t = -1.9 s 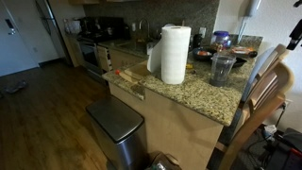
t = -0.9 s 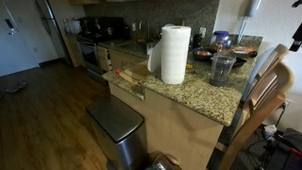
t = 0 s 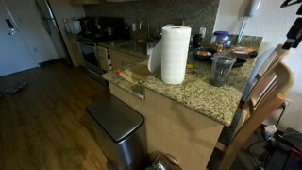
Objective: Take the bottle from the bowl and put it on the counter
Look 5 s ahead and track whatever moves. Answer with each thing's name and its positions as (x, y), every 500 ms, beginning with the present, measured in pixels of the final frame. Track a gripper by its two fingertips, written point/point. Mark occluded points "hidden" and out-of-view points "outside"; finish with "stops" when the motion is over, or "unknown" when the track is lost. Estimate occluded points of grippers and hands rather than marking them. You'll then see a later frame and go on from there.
gripper: (292, 48)/(286, 50) (258, 28)/(245, 26) (250, 29)/(237, 26) (227, 31)/(212, 28) (228, 35)/(215, 33) (229, 37)/(215, 35) (222, 49)/(210, 49) (221, 49)/(210, 50) (224, 51)/(215, 52) (222, 51)/(216, 53) (227, 56)/(226, 58)

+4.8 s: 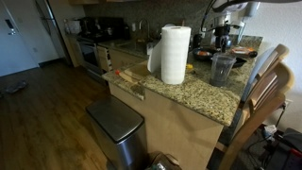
gripper: (223, 54)/(220, 55) (227, 57)/(225, 59) (214, 47)/(210, 50) (213, 46)/(208, 50) (210, 47)/(202, 50) (210, 48)/(201, 51) (210, 49)/(201, 51) (211, 52)/(201, 54) (211, 54)/(202, 56) (213, 55)/(208, 58) (214, 55)/(210, 59)

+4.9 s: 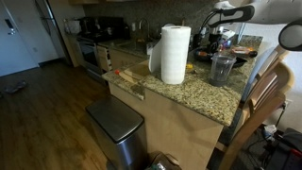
small orange bottle: (205, 54) (207, 55) (208, 55) (209, 55) (209, 56) (208, 56) (207, 56) (206, 55) (204, 53) (198, 40) (206, 32)
gripper: (213, 55)/(209, 58) (216, 55)/(214, 60) (213, 56)/(213, 60) (211, 56)/(210, 60) (205, 54)/(202, 58) (211, 57)/(208, 60) (212, 57)/(209, 60) (211, 59)/(209, 61) (207, 57)/(205, 59) (201, 43)/(197, 45) (213, 34)/(209, 36)

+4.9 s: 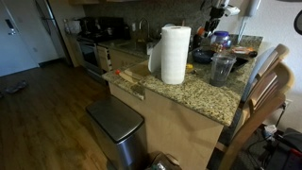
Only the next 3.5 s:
small orange bottle: (204, 32) (218, 29) (214, 38) (208, 48) (205, 56) (210, 63) (211, 69) (211, 68)
gripper: (210, 35)/(206, 37) (226, 30)/(223, 31) (223, 50)/(222, 51) (215, 58)/(214, 60) (210, 56)/(209, 59) (217, 61)/(216, 64) (218, 56)/(216, 59) (209, 45)/(204, 47)

